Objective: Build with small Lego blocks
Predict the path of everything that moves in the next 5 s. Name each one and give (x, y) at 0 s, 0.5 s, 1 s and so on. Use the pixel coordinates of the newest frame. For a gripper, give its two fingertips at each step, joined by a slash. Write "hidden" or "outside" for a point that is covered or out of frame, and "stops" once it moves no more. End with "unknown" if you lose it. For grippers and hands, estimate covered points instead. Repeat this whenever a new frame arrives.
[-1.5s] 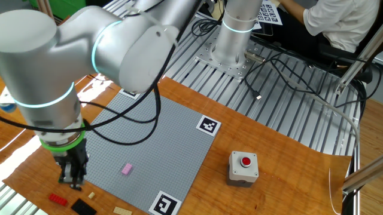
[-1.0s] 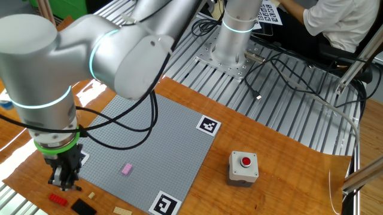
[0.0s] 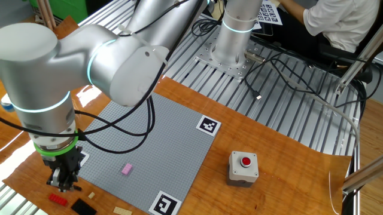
small black Lego brick: (76, 188) (76, 188) (76, 188) (76, 188) (76, 187) (77, 186) (84, 181) (108, 174) (122, 171) (126, 168) (123, 164)
gripper: (72, 189)/(75, 182) (73, 188)/(74, 185) (74, 188)/(75, 185) (74, 190)/(77, 184) (75, 188)/(76, 186) (76, 188)/(76, 186) (87, 182)/(87, 180) (108, 175)/(107, 174) (121, 172)/(120, 171) (127, 169)/(125, 169) (125, 164)/(123, 163)

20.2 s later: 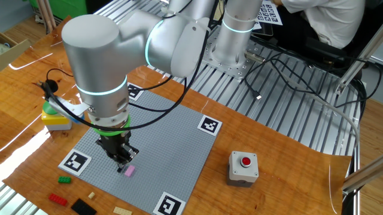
gripper: (123, 166)/(123, 166) (124, 164)/(124, 164) (123, 163)/(123, 163) (121, 166)/(121, 166) (123, 172)/(123, 172) (128, 177)/(128, 177) (134, 184)/(134, 184) (139, 193)/(139, 193) (141, 202)/(141, 201) (139, 213)/(141, 205) outside/(141, 208)

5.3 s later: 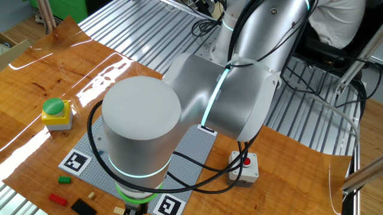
gripper: (138, 214)/(141, 207) (138, 214)/(141, 207) (139, 214)/(141, 208) (140, 211)/(140, 211) (140, 212)/(140, 212) (140, 213)/(140, 211) outside/(143, 205) outside/(143, 206) outside/(143, 214) outside outside

